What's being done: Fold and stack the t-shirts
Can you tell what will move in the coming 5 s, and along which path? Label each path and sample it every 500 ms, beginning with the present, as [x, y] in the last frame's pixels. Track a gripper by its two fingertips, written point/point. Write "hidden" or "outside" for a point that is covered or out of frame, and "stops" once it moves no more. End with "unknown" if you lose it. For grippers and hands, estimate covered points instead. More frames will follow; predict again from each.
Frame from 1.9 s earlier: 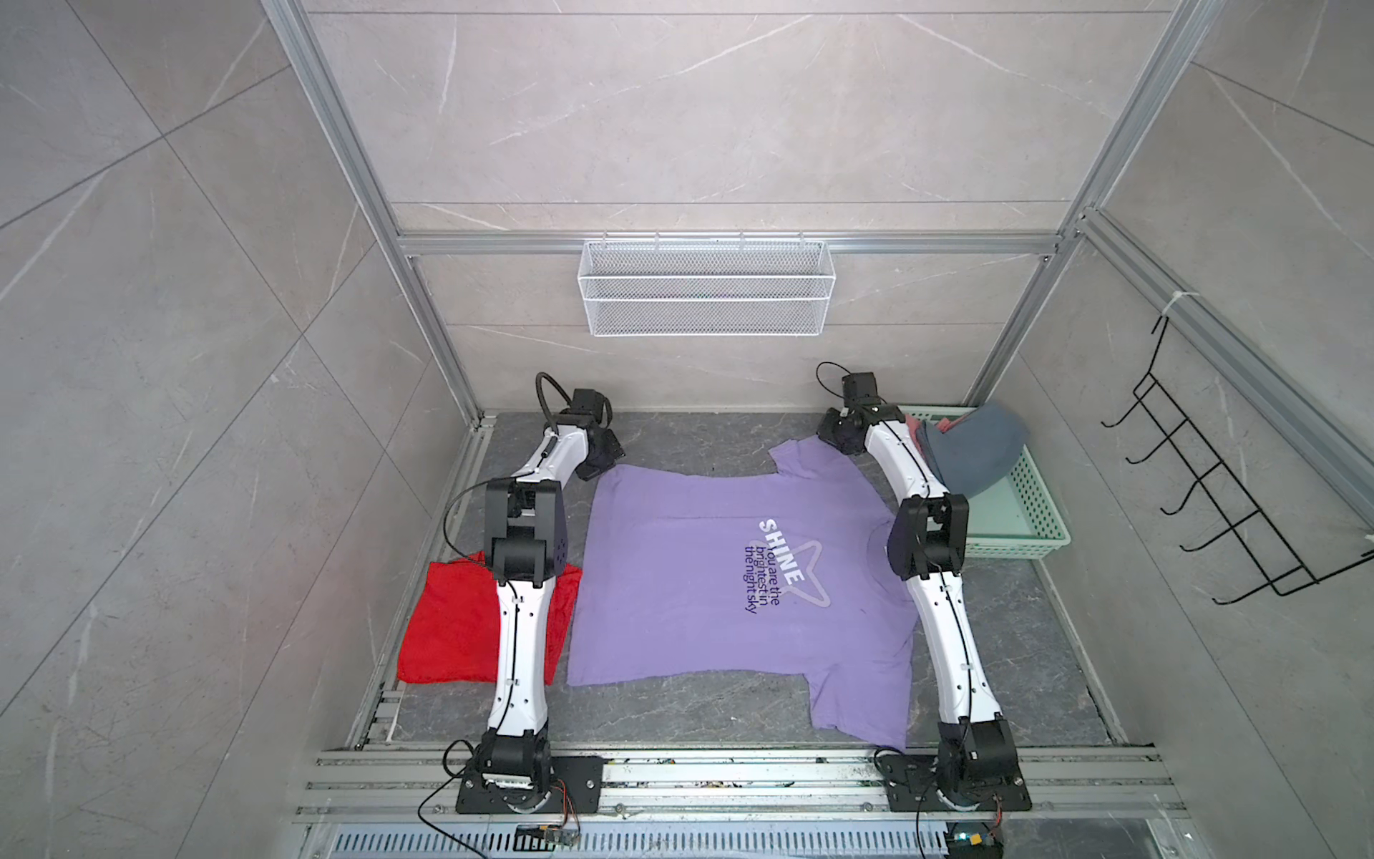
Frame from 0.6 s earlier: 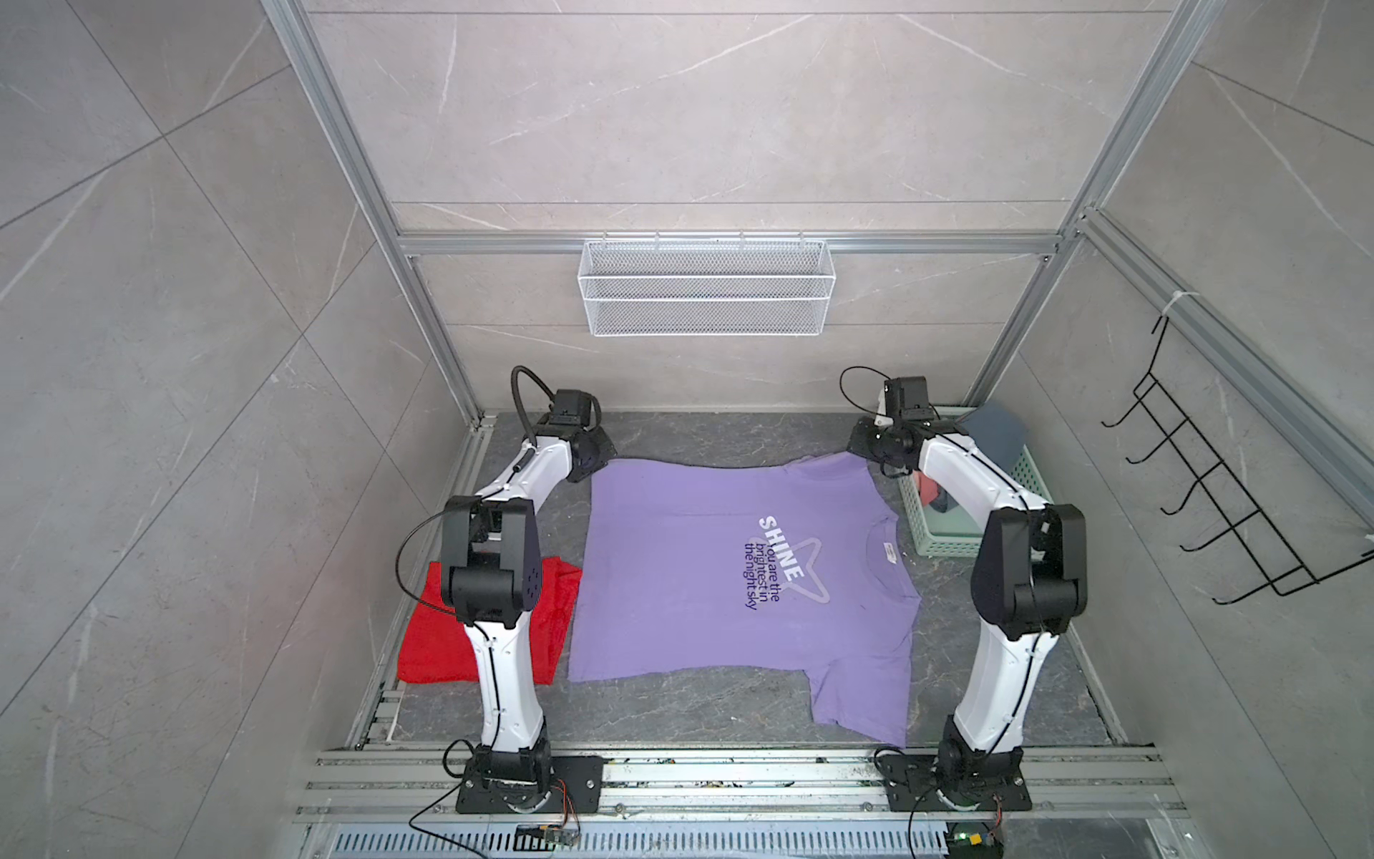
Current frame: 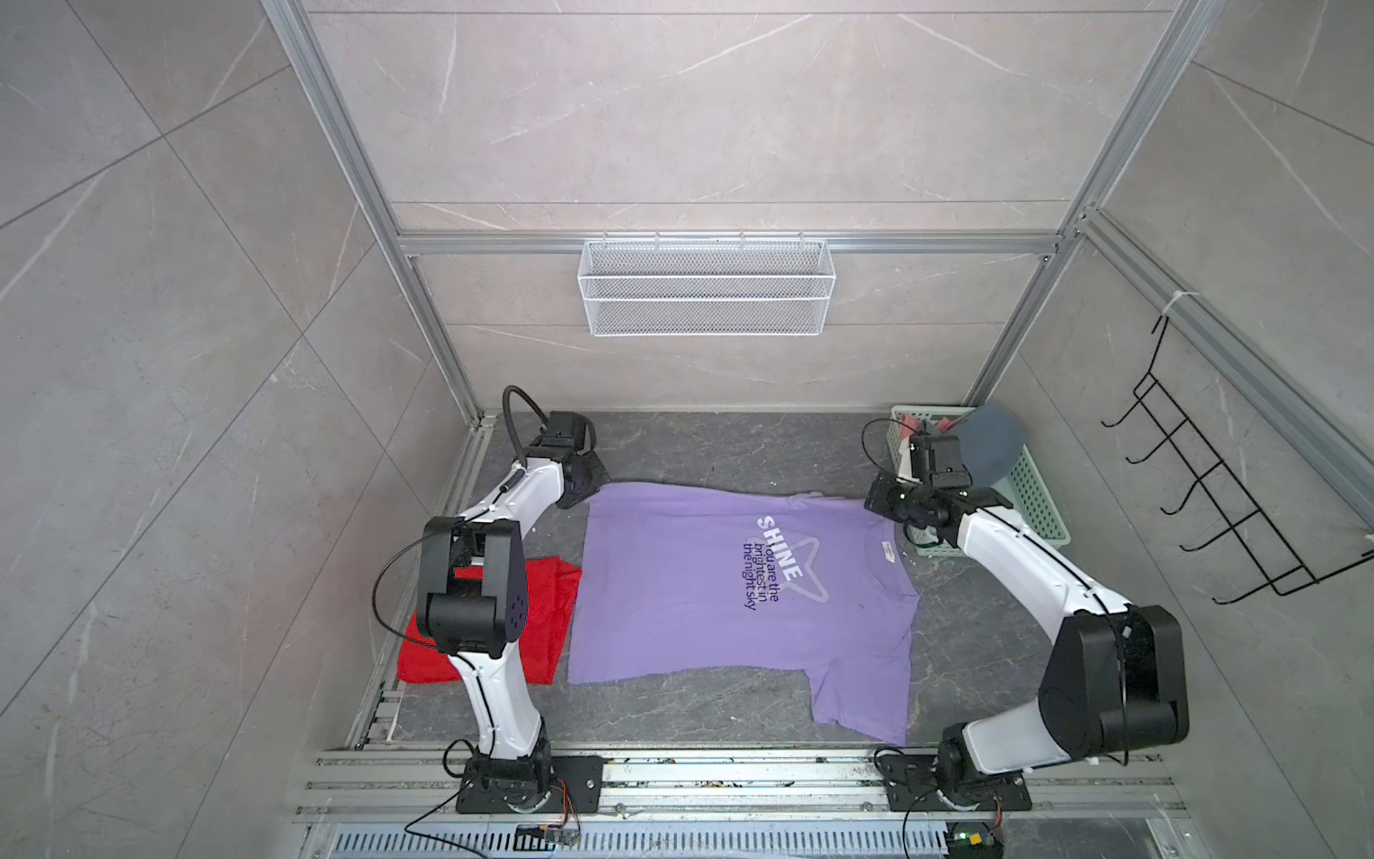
robot's left gripper: [588, 485]/[589, 485] [584, 527]/[584, 526] [564, 543]/[581, 532] [568, 536]/[586, 524] [568, 534]/[586, 521] [567, 530]/[585, 518] [566, 536]/[584, 523] [568, 537]/[586, 525] [568, 538]/[587, 525] [579, 527]/[598, 515] [608, 543]/[626, 531]
robot's right gripper: [873, 495]/[874, 496] [875, 543]/[877, 543] [871, 533]/[890, 541] [818, 531]/[838, 538] [810, 531]/[826, 537] [813, 532]/[814, 533] [785, 554]/[804, 560] [803, 507]/[826, 514] [785, 563]/[808, 572] [786, 543]/[811, 552] [817, 546]/[841, 558]

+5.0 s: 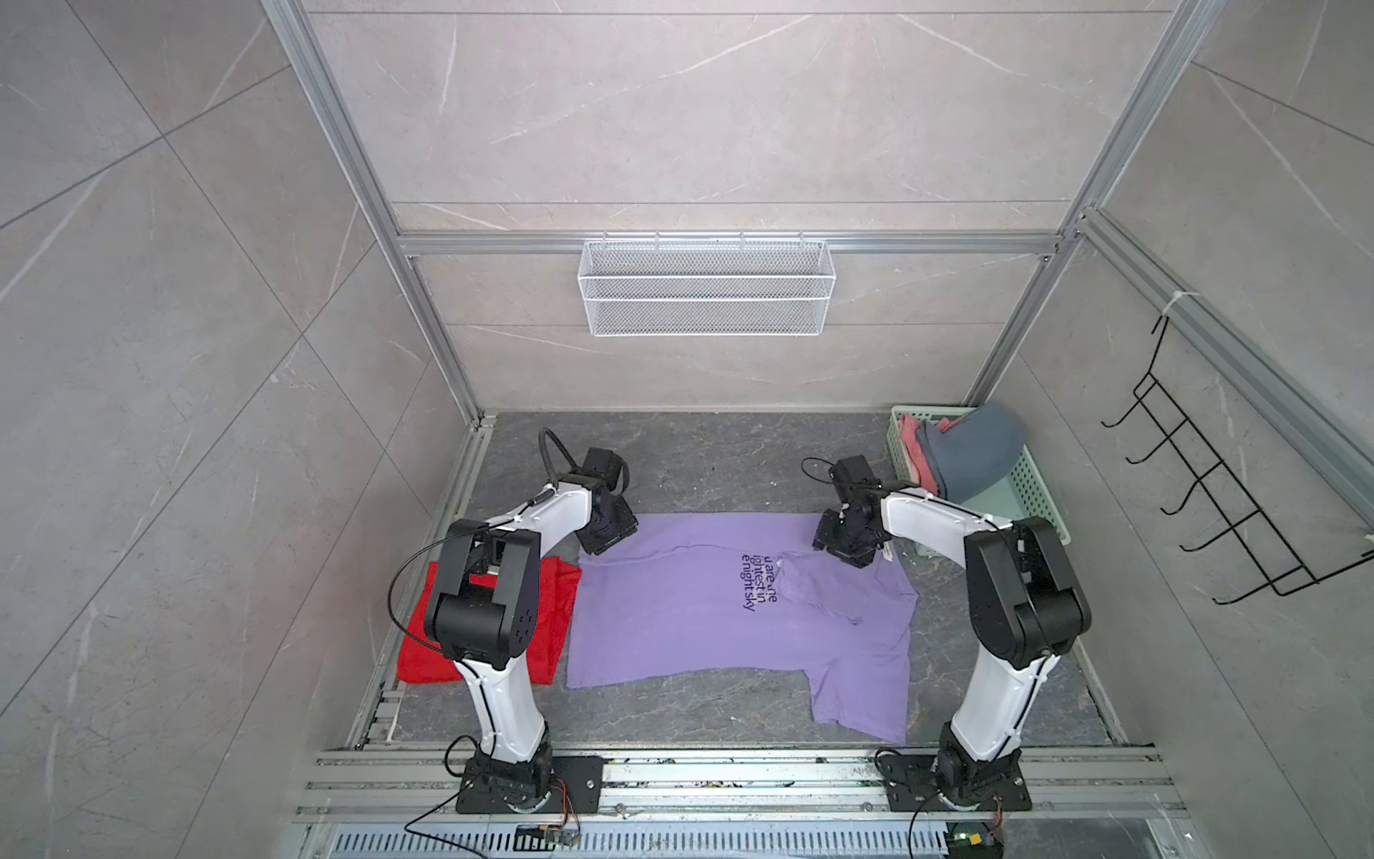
purple t-shirt: [749, 601] [745, 548] [739, 513] [739, 513] [739, 513] [739, 513] [739, 513] [737, 515] [732, 513] [728, 501] [729, 495]
robot's left gripper: [608, 543]/[626, 531] [613, 506]/[628, 494] [618, 464]/[632, 452] [602, 482]/[620, 467] [587, 571]/[607, 555] [585, 588]/[603, 570] [592, 570]/[596, 565] [593, 570]/[595, 567] [587, 576]/[588, 576] [603, 511]/[604, 511] [595, 497]/[596, 496]
robot's right gripper: [817, 546]/[841, 558] [810, 497]/[832, 508] [803, 466]/[823, 477] [823, 472]/[847, 485] [847, 553]/[878, 575] [852, 581]/[883, 606] [856, 595]/[885, 620] [848, 608]/[863, 621] [860, 582]/[861, 582] [841, 473]/[842, 474] [853, 453]/[853, 454]

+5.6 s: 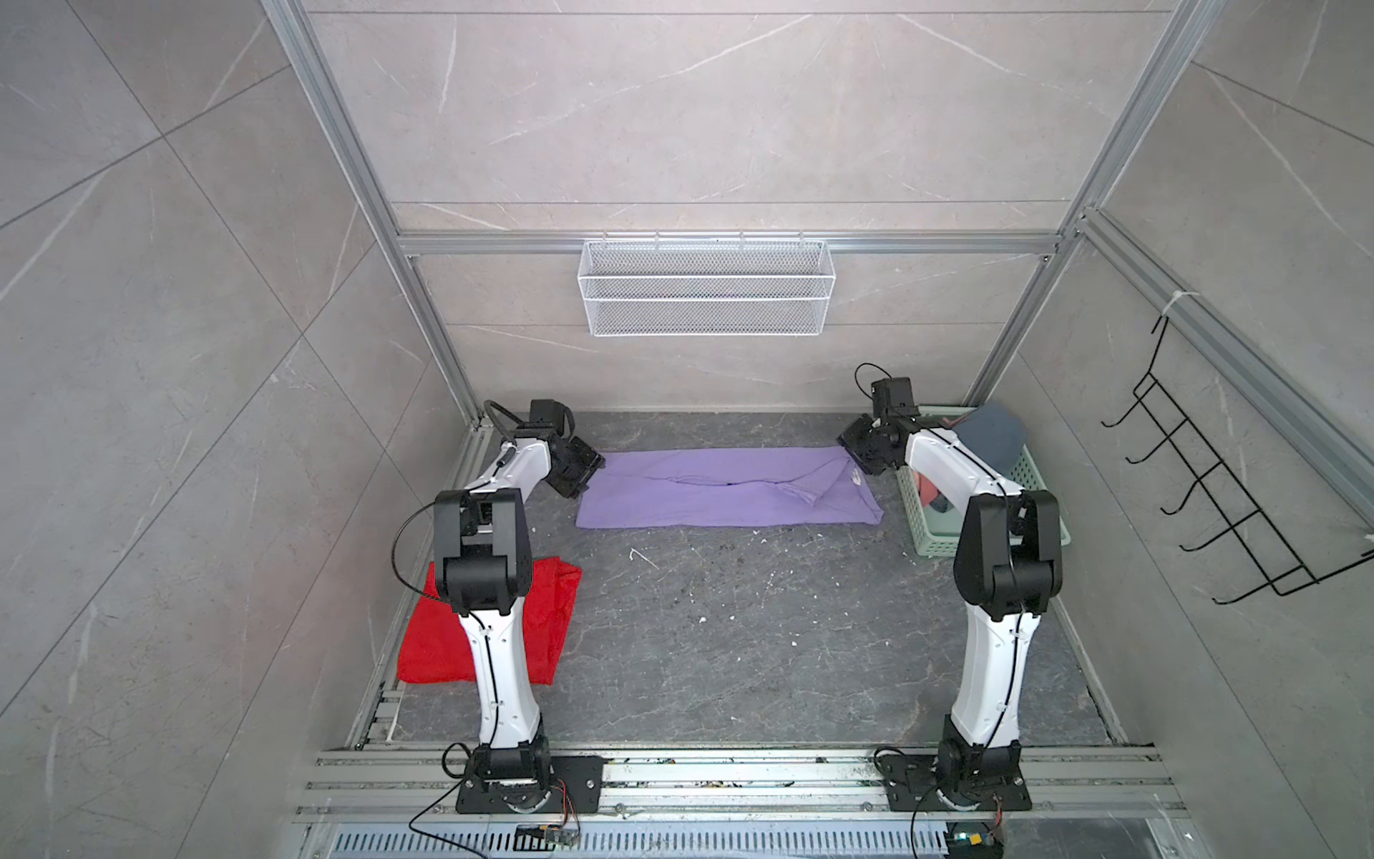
purple t-shirt: [730, 487] [730, 487] [730, 487] [730, 487] [730, 487] [729, 489] [726, 503] [730, 541] [751, 550] stops
robot's left gripper: [589, 485]/[604, 465] [598, 488]/[614, 468] [606, 493]/[622, 473] [606, 493]/[622, 473] [609, 483]/[626, 463] [638, 469]/[656, 453] [632, 504]/[649, 486] [717, 609]/[741, 595] [733, 618]/[760, 605] [691, 635]/[718, 620] [687, 671]/[713, 659]
robot's right gripper: [841, 440]/[856, 457] [833, 484]/[847, 503] [801, 486]/[814, 505] [796, 455]/[798, 457] [782, 447]/[801, 461] [794, 469]/[813, 485] [784, 457]/[802, 473] [730, 439]/[746, 452] [724, 434]/[740, 445] [765, 458]/[786, 470] [811, 612]/[836, 627]

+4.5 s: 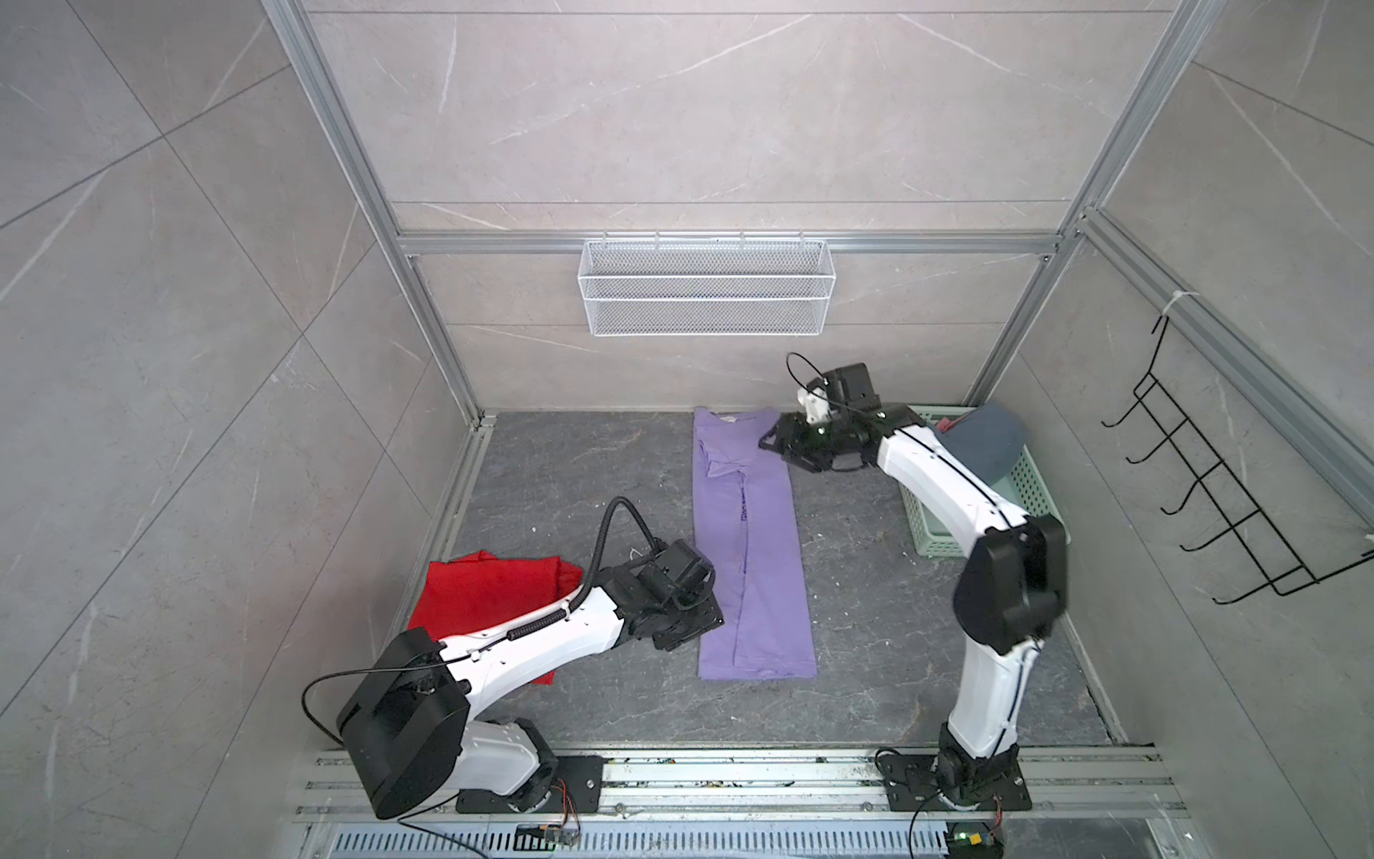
purple t-shirt: [751, 550] [751, 550] [751, 550] [751, 544] [748, 518] [747, 501] [747, 492] [747, 492] [747, 492] [748, 510] [751, 543]
robot's left gripper: [693, 630]/[721, 615] [687, 668]/[713, 656] [700, 676]/[720, 666] [709, 676]/[710, 675] [729, 611]/[730, 610] [725, 513]/[726, 512] [695, 477]/[713, 461] [686, 527]/[709, 512] [689, 583]/[711, 569] [706, 566]/[712, 562] [706, 592]/[707, 591]
robot's right gripper: [759, 446]/[781, 458] [809, 605]/[834, 620] [812, 669]/[836, 687] [807, 666]/[810, 669] [802, 589]/[803, 590] [784, 501]/[785, 502] [777, 452]/[796, 468] [804, 523]/[826, 541] [804, 565]/[825, 585] [789, 552]/[797, 560] [806, 595]/[807, 596]

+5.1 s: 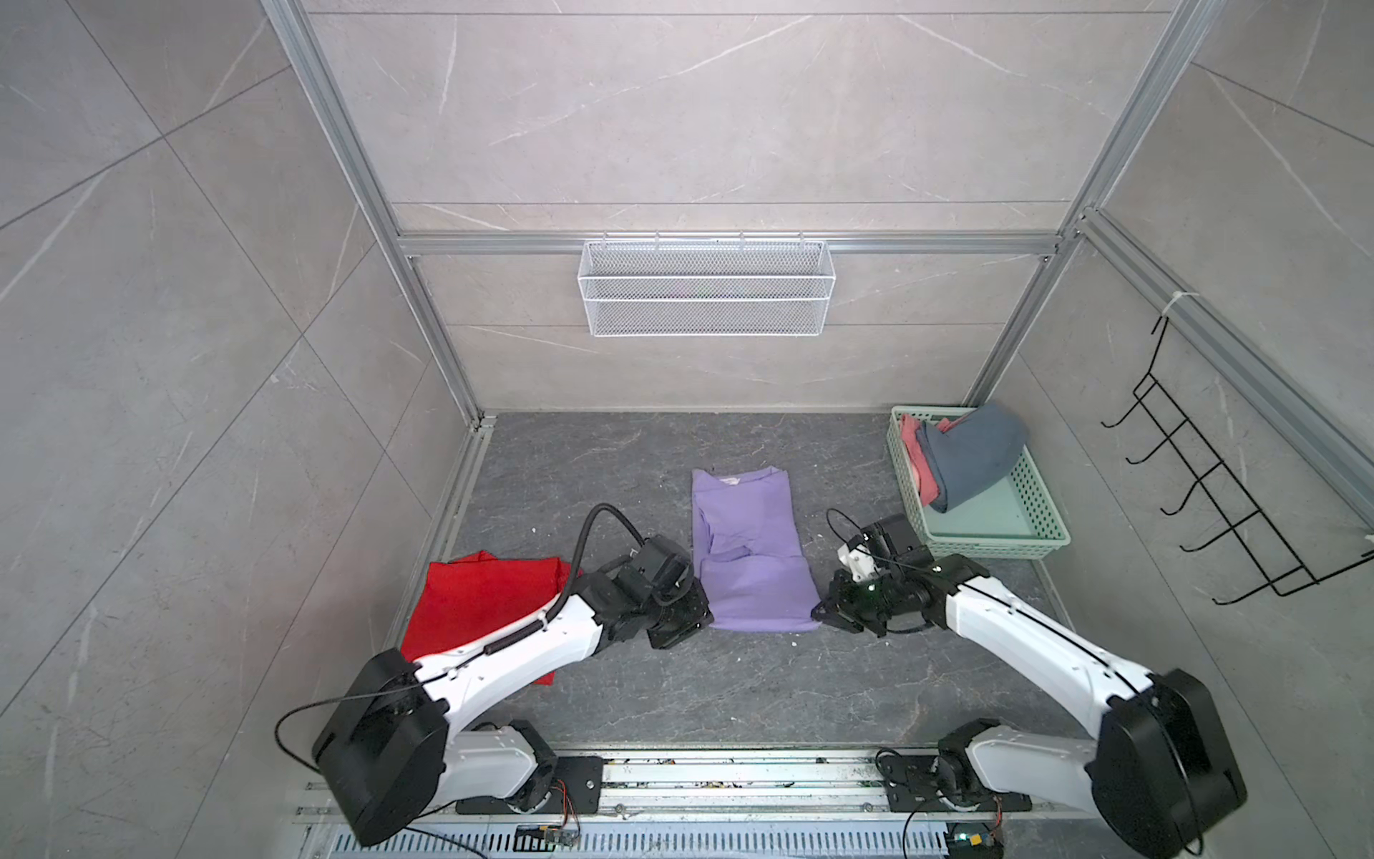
purple t-shirt: [751, 552] [748, 548] [743, 529] [743, 518] [743, 518] [744, 517] [751, 518] [754, 530] [748, 536] stops
robot's left gripper: [708, 617]/[709, 616] [716, 564]/[718, 563] [712, 487]/[713, 486] [694, 478]/[711, 459] [676, 541]/[699, 523] [688, 554]/[702, 541] [721, 553]/[722, 552] [738, 575]/[744, 571] [672, 584]/[705, 548] [706, 587]/[730, 545] [728, 574]/[735, 560]
robot's right gripper: [813, 615]/[815, 616] [801, 573]/[802, 574] [778, 505]/[779, 506] [790, 465]/[807, 488] [784, 526]/[807, 550] [769, 553]/[789, 583] [745, 545]/[761, 577] [740, 548]/[747, 567] [745, 565]/[747, 569] [739, 560]/[740, 563] [734, 567]/[735, 571]

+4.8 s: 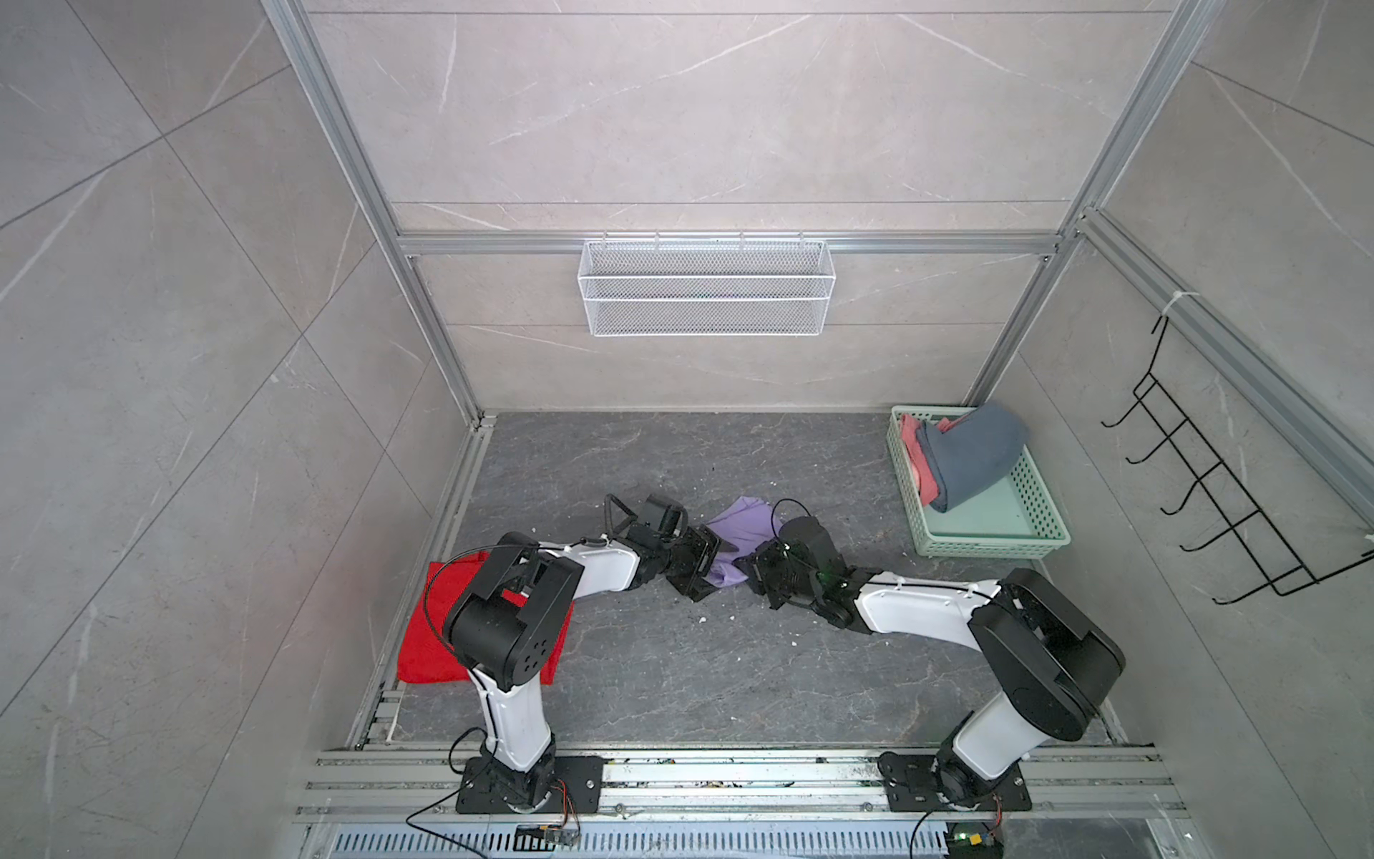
purple t-shirt: [747, 541] [738, 543] [658, 583] [577, 620] [549, 633] [557, 600] [550, 613] [534, 615] [522, 616] [510, 618] [507, 618]
robot's left gripper: [722, 585]/[738, 550] [723, 568]/[724, 566] [622, 579]/[624, 579] [551, 587]/[554, 587] [530, 604]/[534, 604] [541, 571]/[544, 571] [534, 594]/[537, 594] [504, 597]/[507, 596] [491, 604]/[494, 603] [424, 627]/[468, 615] [477, 603]/[514, 569]
robot's right gripper: [735, 563]/[736, 566] [720, 563]/[734, 588] [732, 543]/[762, 563] [746, 545]/[778, 563] [753, 536]/[783, 555] [764, 527]/[793, 548] [768, 527]/[797, 548] [767, 529]/[796, 550] [757, 518]/[784, 539] [740, 474]/[766, 496] [749, 468]/[775, 490]

